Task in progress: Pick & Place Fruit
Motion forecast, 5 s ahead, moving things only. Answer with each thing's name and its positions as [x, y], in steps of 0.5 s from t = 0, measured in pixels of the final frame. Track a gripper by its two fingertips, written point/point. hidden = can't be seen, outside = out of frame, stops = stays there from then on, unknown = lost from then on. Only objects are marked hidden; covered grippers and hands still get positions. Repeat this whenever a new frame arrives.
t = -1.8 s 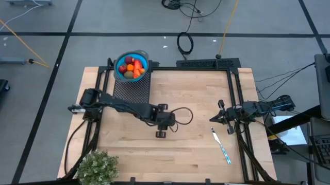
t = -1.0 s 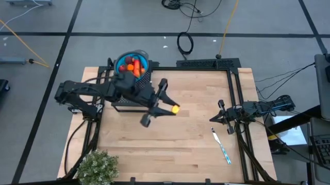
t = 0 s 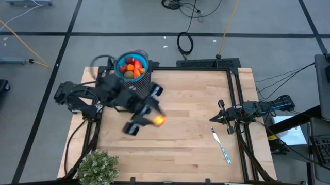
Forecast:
yellow-orange peach: [159, 120] hidden hidden hidden hidden hidden [131, 62] stops
robot's left gripper: [160, 120]/[155, 128] [167, 100]/[168, 103] [147, 75]/[150, 78] [133, 58]/[136, 60] [133, 61]/[136, 64] [133, 61]/[137, 64] [132, 55]/[139, 59] [147, 65]/[153, 70] [156, 87]/[159, 95] [156, 91]/[160, 99] [152, 89]/[156, 97]

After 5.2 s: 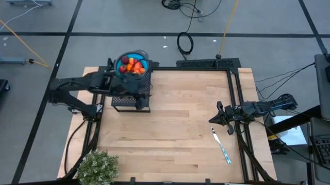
robot's left gripper: [147, 87]/[151, 95] [137, 90]/[140, 98] [130, 95]/[131, 103] [125, 98]/[126, 106] [123, 98]/[124, 106] [122, 99]/[122, 107] [121, 100]/[121, 109] stops
robot's right gripper: [209, 121]/[209, 121] [207, 120]/[207, 120] [203, 119]/[203, 119] [203, 128]/[203, 128] [208, 142]/[208, 142] [219, 156]/[219, 156] [227, 165]/[227, 165] [228, 162]/[229, 162] [226, 163]/[232, 160] stops

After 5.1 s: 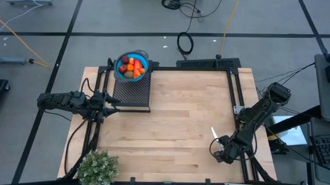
blue-handled knife: [221, 146] [221, 146] [221, 146] [221, 147] [218, 152] [216, 151] [212, 146] [202, 132] [190, 118] [182, 106] [181, 103]
robot's left gripper: [122, 102]/[121, 110] [122, 102]/[121, 110] [122, 102]/[121, 110] [122, 102]/[121, 110] [121, 102]/[121, 110] [121, 102]/[121, 110] [121, 102]/[121, 110] [121, 98]/[119, 106] [125, 98]/[123, 106] [140, 102]/[137, 110] [156, 104]/[155, 113]
robot's right gripper: [226, 161]/[232, 159] [227, 162]/[232, 160] [226, 161]/[232, 159] [227, 162]/[232, 160] [219, 158]/[220, 158] [218, 157]/[219, 156] [215, 153]/[215, 153] [204, 141]/[205, 141] [188, 126]/[189, 126] [179, 112]/[179, 112] [177, 110]/[177, 109]

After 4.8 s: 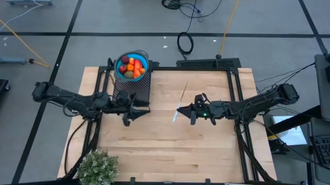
blue-handled knife: [180, 101] [181, 106] [181, 110] [181, 110] [181, 110] [182, 111] [182, 112] [177, 111] [165, 110] [152, 110] [143, 103]
robot's left gripper: [149, 104]/[147, 112] [164, 108]/[164, 116] [176, 109]/[177, 116] [181, 112]/[181, 119] [182, 113]/[182, 119] [182, 115]/[182, 116] [182, 117]/[182, 117] [180, 117]/[180, 117] [164, 114]/[164, 115] [151, 115]/[151, 115] [139, 106]/[139, 106]
robot's right gripper: [177, 109]/[177, 109] [176, 111]/[177, 110] [178, 118]/[177, 118] [178, 118]/[178, 118] [178, 118]/[178, 117] [178, 118]/[178, 117] [178, 120]/[178, 119] [180, 131]/[179, 127] [181, 129]/[181, 129] [191, 121]/[191, 121] [200, 116]/[200, 116]

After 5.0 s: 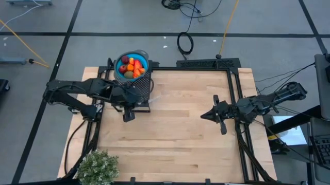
blue-handled knife: [143, 103] [138, 99] [135, 96] [134, 94] stops
robot's left gripper: [139, 106]/[139, 106] [133, 100]/[133, 100] [131, 97]/[131, 97] [129, 95]/[129, 95] [129, 94]/[129, 95] [125, 97]/[125, 98] [126, 95]/[126, 96] [126, 95]/[126, 96] [126, 94]/[126, 97] [126, 92]/[126, 96] [131, 91]/[131, 93]
robot's right gripper: [200, 116]/[200, 116] [206, 112]/[206, 112] [211, 111]/[211, 111] stops

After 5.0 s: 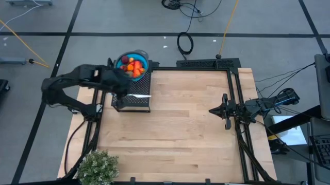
robot's left gripper: [131, 91]/[131, 93] [123, 87]/[123, 88] [121, 93]/[121, 93] [118, 98]/[118, 98] [119, 100]/[119, 100] [120, 100]/[120, 100] [127, 105]/[127, 105] [129, 108]/[129, 108] stops

